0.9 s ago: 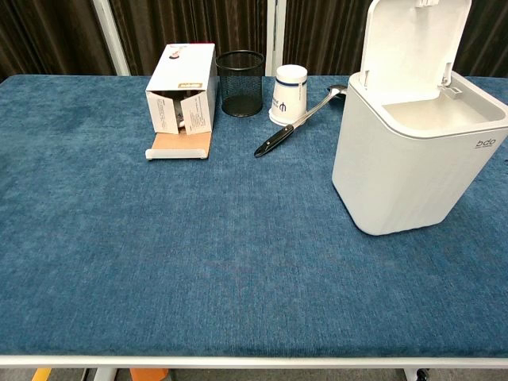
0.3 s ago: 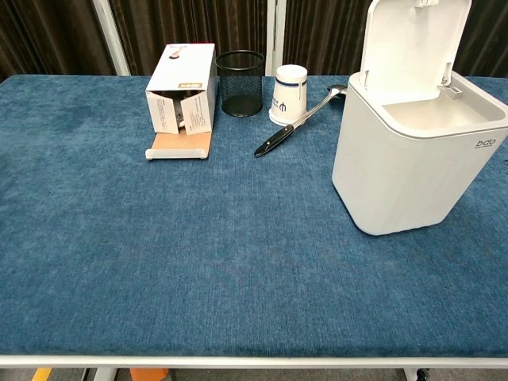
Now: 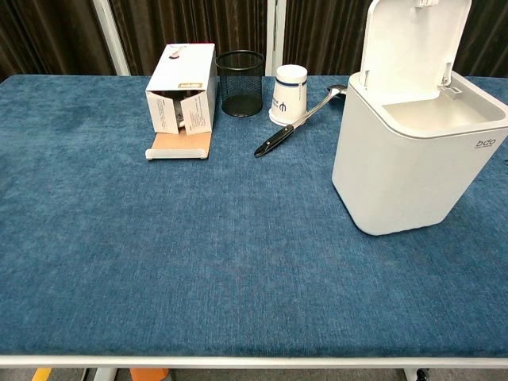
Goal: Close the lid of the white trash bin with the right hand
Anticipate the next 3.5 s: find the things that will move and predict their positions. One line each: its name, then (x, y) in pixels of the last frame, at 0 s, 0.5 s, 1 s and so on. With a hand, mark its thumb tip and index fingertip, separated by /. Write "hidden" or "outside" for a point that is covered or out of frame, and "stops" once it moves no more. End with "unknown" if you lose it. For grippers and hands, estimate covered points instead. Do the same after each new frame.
white trash bin lid: (412, 45) (412, 45) (412, 45) (419, 44) (433, 79) (430, 97) stops
right black robot hand: outside outside (468, 7)/(456, 3) (471, 25)/(464, 21) (471, 64)/(440, 72) (471, 95)/(439, 106) (469, 101)/(438, 112) outside

